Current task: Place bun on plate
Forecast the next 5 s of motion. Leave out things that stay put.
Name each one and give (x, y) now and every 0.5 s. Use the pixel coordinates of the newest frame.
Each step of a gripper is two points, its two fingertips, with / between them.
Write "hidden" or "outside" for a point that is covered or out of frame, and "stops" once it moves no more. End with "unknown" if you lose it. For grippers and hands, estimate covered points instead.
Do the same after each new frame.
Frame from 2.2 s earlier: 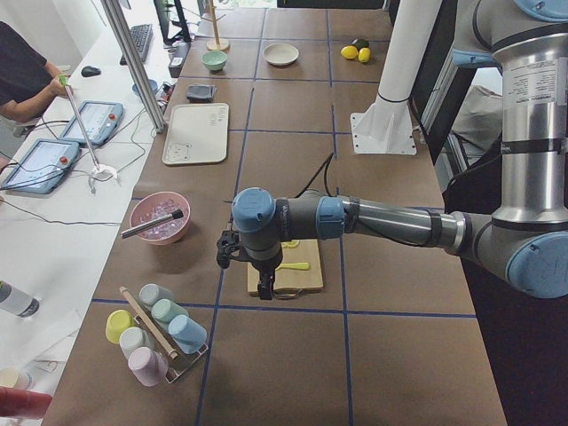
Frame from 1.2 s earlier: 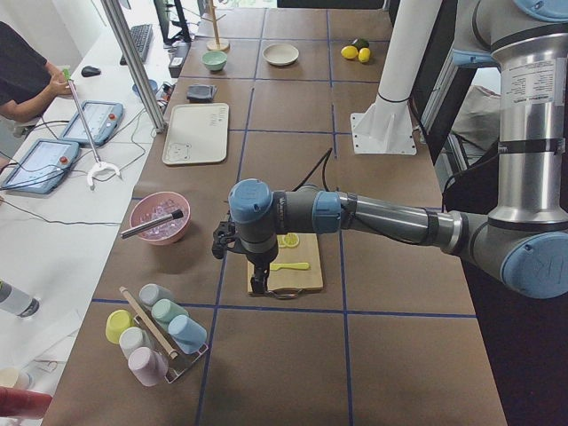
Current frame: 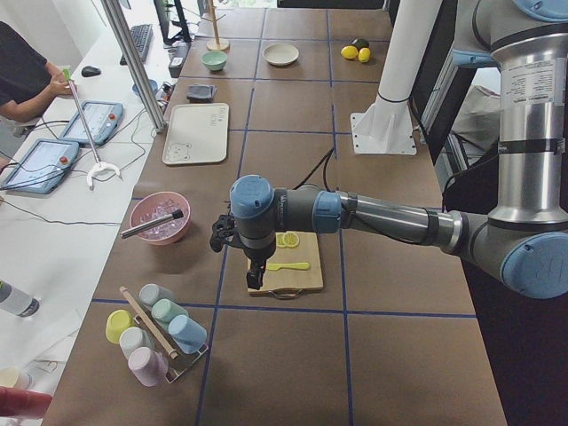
cream round plate: (280, 54) (280, 54) (280, 54) (280, 54) (280, 54) (280, 54) (280, 54) (280, 55) (280, 55) (274, 68) (269, 82)
robot's right gripper: (280, 3)/outside (280, 6)/outside (275, 21)/(274, 13) (277, 33)/(277, 27) (279, 39)/(280, 33) (281, 44)/(282, 38) (282, 46)/(283, 39) (282, 47)/(283, 42) (281, 46)/(281, 45) (276, 45)/(276, 45) (271, 60)/(271, 60)

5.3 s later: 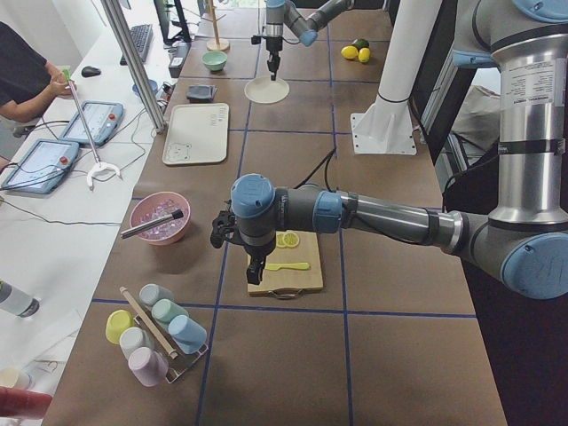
cream round plate: (266, 90) (272, 105) (278, 120) (280, 128) stops
small white bun: hidden hidden hidden hidden hidden (283, 214) (283, 214) (283, 199) (283, 175) (284, 151) (290, 131)
robot's left gripper: (259, 279)/(267, 248) (258, 278)/(267, 247) (259, 276)/(267, 246) (263, 251)/(268, 225) (267, 221)/(272, 200) (277, 217)/(283, 198) (278, 223)/(285, 204) (278, 223)/(284, 207) (280, 210)/(281, 207) (283, 159)/(283, 156) (288, 128)/(288, 126)
robot's right gripper: (274, 83)/(274, 83) (285, 111)/(285, 111) (288, 116)/(288, 115) (273, 92)/(279, 88) (272, 58)/(276, 53) (274, 52)/(278, 47) stops

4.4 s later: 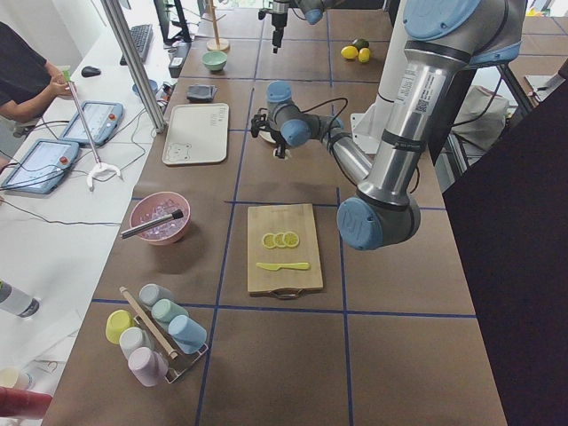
small white bun: (283, 154) (289, 133) (287, 131) stops
robot's left gripper: (280, 166)/(281, 164) (289, 130)/(289, 128) (286, 129)/(286, 127) (286, 134)/(287, 126) (286, 136)/(287, 124) (279, 139)/(281, 124) (265, 171)/(274, 154) (244, 225)/(258, 204) (235, 284)/(252, 256) (248, 288)/(259, 258) (256, 291)/(267, 261)
robot's right gripper: (274, 53)/(278, 47) (275, 53)/(279, 47) (276, 53)/(279, 47) (276, 53)/(279, 47) (276, 53)/(279, 47) (276, 52)/(280, 46) (275, 32)/(277, 25) (283, 3)/outside outside (288, 3)/outside (285, 4)/outside

